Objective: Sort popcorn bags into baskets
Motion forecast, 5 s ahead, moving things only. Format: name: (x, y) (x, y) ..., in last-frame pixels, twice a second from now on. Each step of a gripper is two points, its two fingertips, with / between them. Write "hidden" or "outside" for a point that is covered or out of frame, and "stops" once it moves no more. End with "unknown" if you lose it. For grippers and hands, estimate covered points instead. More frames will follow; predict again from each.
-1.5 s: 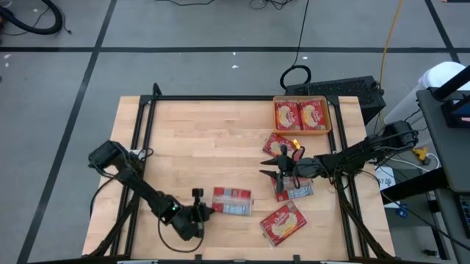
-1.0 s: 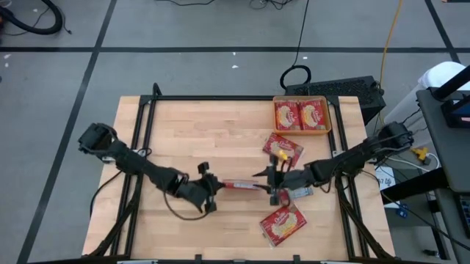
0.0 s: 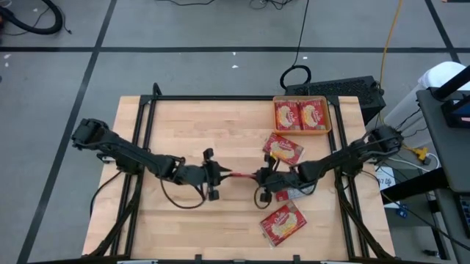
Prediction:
red popcorn bag: (240, 176) (240, 171) (239, 166) (234, 148) (225, 138) (222, 138) (225, 136) (250, 124) (285, 101) (295, 102) (305, 103)
robot's left gripper: (232, 171)/(233, 175) (237, 163)/(239, 177) (241, 164)/(241, 166) (225, 143)/(225, 144) (212, 133)/(212, 134) (212, 139)/(212, 141) (213, 139)/(213, 142) (213, 127)/(219, 141) (216, 132)/(220, 145) (217, 138)/(220, 148) (218, 143)/(221, 153)
robot's right gripper: (250, 175)/(250, 174) (248, 169)/(248, 168) (247, 166)/(247, 164) (253, 146)/(256, 137) (242, 151)/(245, 143) (228, 150)/(228, 141) (226, 140)/(226, 139) (258, 123)/(258, 122) (291, 103)/(291, 103) (310, 104)/(310, 104) (312, 107)/(312, 107)

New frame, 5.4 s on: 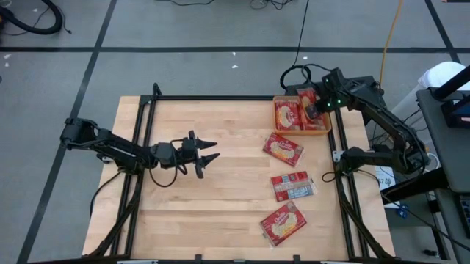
red popcorn bag: (309, 105) (311, 109) (311, 114) stops
red popcorn bag: (283, 150) (283, 150) (283, 150) (283, 150) (283, 150) (283, 150) (283, 150) (281, 150) (264, 170) stops
robot's left gripper: (218, 144)/(221, 154) (218, 147)/(220, 156) (218, 147)/(220, 156) (218, 148)/(220, 157) (218, 151)/(220, 159) (219, 151)/(221, 160) (226, 152)/(228, 160) (235, 156)/(238, 165) (233, 162)/(235, 171) (239, 176)/(240, 191) (243, 171)/(244, 178)
robot's right gripper: (314, 108)/(314, 108) (315, 112)/(316, 112) (316, 114)/(321, 112) (304, 120)/(307, 118) (314, 122)/(316, 121) (310, 121)/(312, 120) (286, 135)/(287, 134) (280, 148)/(281, 147) (262, 166)/(262, 166) stops

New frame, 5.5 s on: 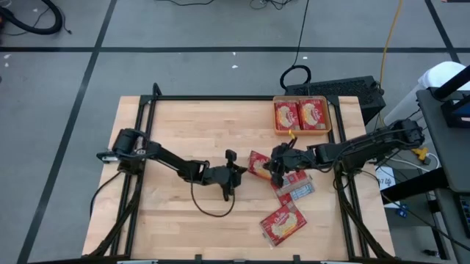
red popcorn bag: (266, 167) (258, 171) (253, 173) (250, 167) (250, 160) (249, 155) (248, 155) (248, 154) (250, 145) (251, 143) (261, 130)
robot's left gripper: (247, 169)/(247, 169) (249, 170)/(249, 170) (250, 168)/(250, 168) (251, 159)/(251, 159) (234, 142)/(236, 148) (238, 148)/(241, 158) (248, 154)/(249, 163) (248, 152)/(248, 153) (250, 142)/(250, 142) (252, 143)/(252, 143) (249, 133)/(250, 143)
robot's right gripper: (263, 167)/(264, 166) (262, 166)/(263, 155) (261, 170)/(260, 160) (261, 164)/(261, 164) (263, 155)/(263, 154) (259, 153)/(259, 153) (257, 154)/(257, 153) (259, 155)/(260, 151) (261, 152)/(262, 145) (258, 146)/(259, 144) (264, 140)/(264, 139)

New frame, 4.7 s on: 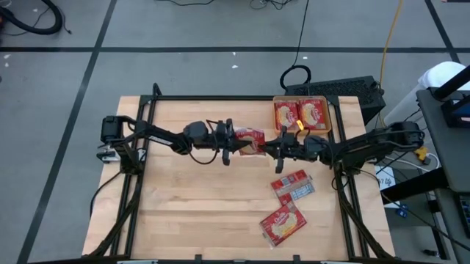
red popcorn bag: (251, 142) (267, 122) (283, 102) (285, 106) (287, 110) (287, 112) stops
robot's left gripper: (252, 141)/(252, 143) (244, 133)/(247, 144) (247, 152)/(248, 162) (247, 163)/(247, 174) (247, 163)/(247, 173) (247, 160)/(247, 170) (247, 161)/(247, 171) (246, 160)/(247, 170) (251, 176)/(252, 186) (270, 182)/(269, 195) (272, 180)/(271, 189)
robot's right gripper: (258, 144)/(258, 144) (273, 131)/(273, 131) (290, 106)/(290, 106) (289, 108)/(289, 108) (292, 110)/(295, 109) (291, 110)/(295, 108) (294, 117)/(295, 116) (285, 116)/(286, 116) (278, 155)/(278, 154) (284, 169)/(285, 168) (290, 174)/(290, 173)

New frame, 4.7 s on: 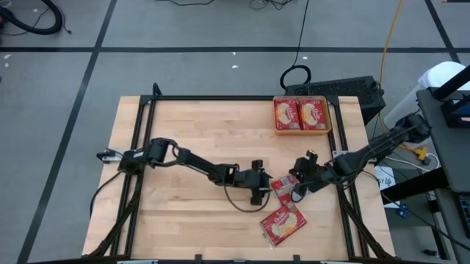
red popcorn bag: (293, 187) (292, 187) (286, 186) (284, 184) (285, 180) (284, 174) (283, 167) (283, 164) (279, 164) (275, 155) (268, 146)
robot's left gripper: (272, 178)/(272, 189) (273, 180)/(271, 188) (270, 180)/(269, 191) (265, 181)/(265, 186) (265, 179)/(265, 179) (268, 166)/(268, 166) (270, 162)/(270, 162) (272, 161)/(272, 161) (270, 160)/(270, 164) (257, 155)/(258, 160) (253, 151)/(253, 160)
robot's right gripper: (289, 171)/(289, 171) (292, 180)/(292, 179) (284, 182)/(284, 181) (281, 179)/(281, 178) (284, 178)/(284, 177) (286, 177)/(286, 174) (284, 180)/(286, 169) (279, 167)/(282, 161) (281, 165)/(282, 162) (288, 150)/(288, 149) (276, 146)/(277, 146)

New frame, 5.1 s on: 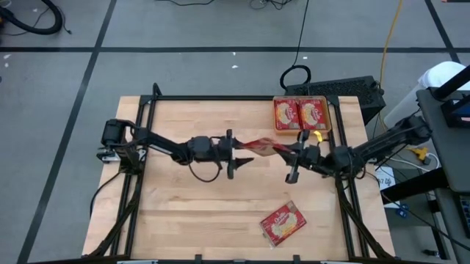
red popcorn bag: (264, 147) (256, 148) (248, 150) (233, 157) (231, 158) (231, 157) (231, 157) (236, 155) (254, 143) (280, 121) (303, 105)
robot's left gripper: (253, 148)/(254, 159) (253, 150)/(251, 164) (240, 149)/(240, 151) (222, 155)/(222, 156) (221, 156)/(221, 158) (220, 155)/(220, 156) (221, 156)/(221, 157) (221, 155)/(221, 158) (218, 135)/(223, 146) (228, 144)/(231, 153) (235, 154)/(236, 162)
robot's right gripper: (275, 146)/(275, 146) (270, 146)/(270, 146) (267, 153)/(269, 149) (262, 150)/(265, 144) (247, 151)/(250, 144) (242, 153)/(245, 143) (239, 159)/(241, 150) (240, 156)/(240, 156) (261, 149)/(261, 148) (293, 122)/(294, 121) (308, 115)/(309, 115)

